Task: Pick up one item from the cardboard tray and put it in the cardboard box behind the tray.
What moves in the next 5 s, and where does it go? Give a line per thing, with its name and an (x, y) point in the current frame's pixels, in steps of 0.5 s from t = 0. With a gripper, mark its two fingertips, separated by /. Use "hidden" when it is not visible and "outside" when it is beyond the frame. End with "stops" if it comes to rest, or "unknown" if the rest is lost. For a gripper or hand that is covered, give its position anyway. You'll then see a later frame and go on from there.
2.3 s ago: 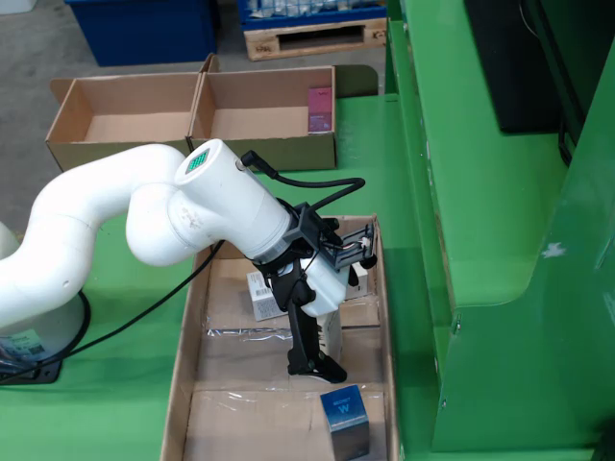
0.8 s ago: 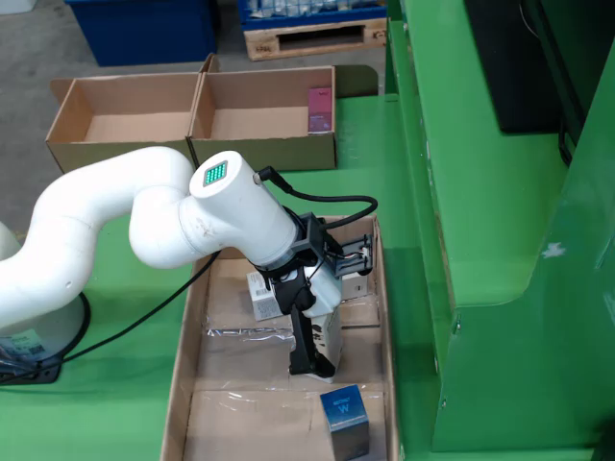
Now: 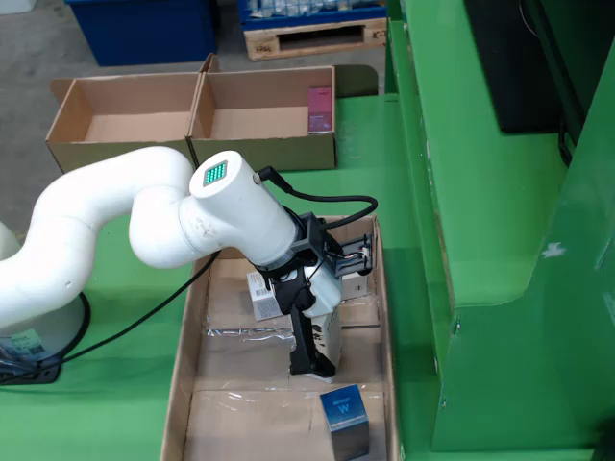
cow-print hand cream carton: (317, 340) (317, 340) (318, 341) (318, 341) (318, 341) (318, 342) (316, 347) (318, 333) (314, 314) (301, 292) (287, 276)
robot's right gripper: (338, 287)/(335, 363) (342, 304)/(340, 354) (345, 317)/(343, 351) (346, 316)/(344, 350) (346, 316)/(344, 350) (350, 319)/(347, 354) (346, 329)/(340, 367) (346, 315)/(339, 355) (339, 292)/(331, 335) (325, 265)/(314, 313) (308, 249)/(298, 298)

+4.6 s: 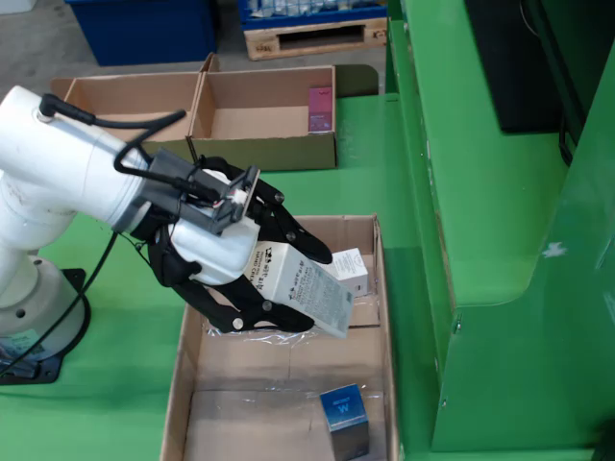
cow-print hand cream carton: (299, 287) (287, 275) (283, 273) (283, 273) (283, 273) (283, 273) (283, 273) (283, 273) (283, 273) (287, 270) (291, 247)
robot's right gripper: (322, 264)/(310, 312) (307, 249)/(297, 297) (305, 249)/(296, 297) (305, 249)/(296, 297) (305, 249)/(296, 297) (305, 249)/(296, 297) (305, 249)/(296, 297) (305, 249)/(296, 297) (305, 249)/(296, 297) (305, 249)/(296, 297) (316, 220)/(309, 267)

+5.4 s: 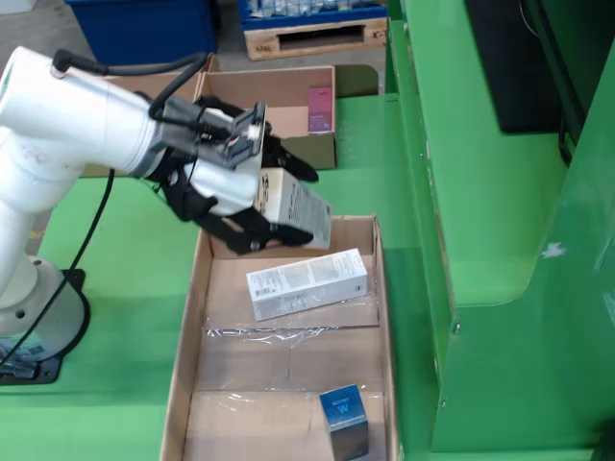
cow-print hand cream carton: (292, 208) (287, 178) (283, 158) (263, 142) (244, 131) (223, 125) (201, 121) (176, 122) (149, 123) (125, 123) (106, 121)
robot's right gripper: (308, 180)/(306, 224) (303, 146)/(306, 187) (296, 124)/(302, 162) (277, 106)/(287, 142) (257, 95)/(269, 129) (243, 90)/(257, 123) (218, 86)/(234, 117) (183, 82)/(202, 110) (162, 83)/(182, 110) (138, 82)/(160, 107) (112, 81)/(136, 103)

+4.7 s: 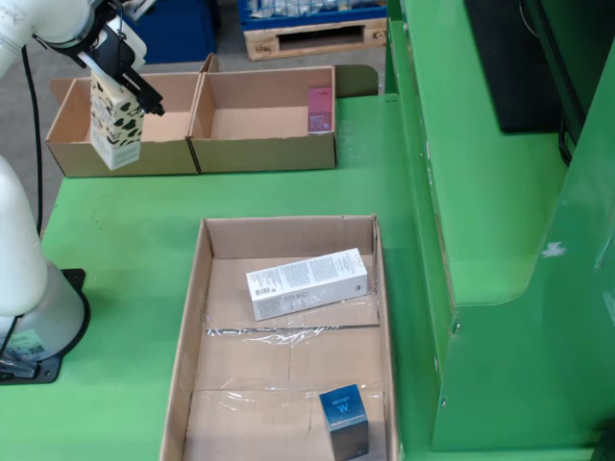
cow-print hand cream carton: (116, 123) (95, 122) (56, 125) (35, 128) (35, 128) (35, 128) (35, 128) (49, 126) (74, 114) (100, 99) (114, 81)
robot's right gripper: (126, 82)/(149, 106) (100, 82)/(124, 104) (61, 88)/(89, 108) (40, 93)/(69, 111) (39, 93)/(68, 111) (39, 93)/(68, 111) (39, 93)/(68, 111) (54, 87)/(84, 104) (78, 75)/(108, 90) (97, 65)/(128, 79) (112, 37)/(143, 48)

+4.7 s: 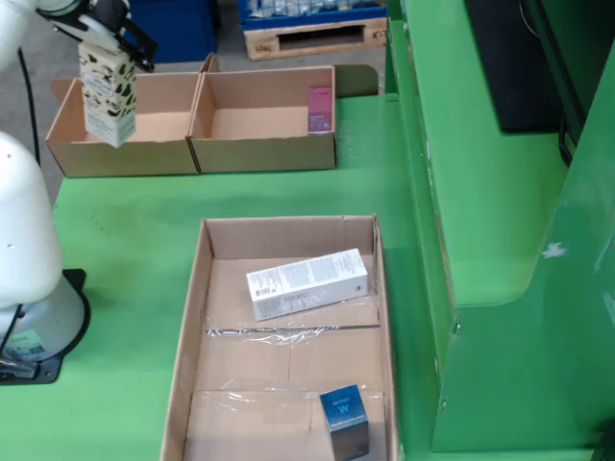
cow-print hand cream carton: (109, 93) (118, 72) (127, 51) (129, 36) (131, 25) (134, 18) (135, 13) (135, 13) (135, 13) (135, 13) (151, 9)
robot's right gripper: (108, 56)/(138, 68) (115, 30)/(146, 41) (121, 13)/(152, 23) (123, 3)/(154, 13) outside/(152, 6) outside outside outside outside outside outside

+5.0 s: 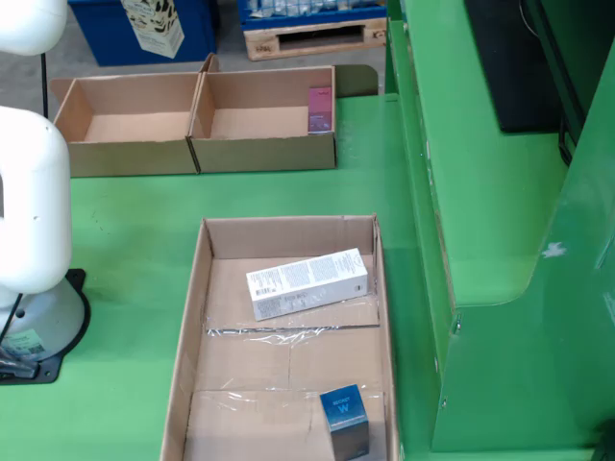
cow-print hand cream carton: (151, 9) (172, 5) (194, 2) (207, 0) (207, 0) (204, 0) (201, 25) (197, 56) (208, 43) (301, 13) (299, 13)
robot's right gripper: outside outside outside outside outside outside outside (184, 25)/(213, 29) (181, 8)/(210, 7) outside outside

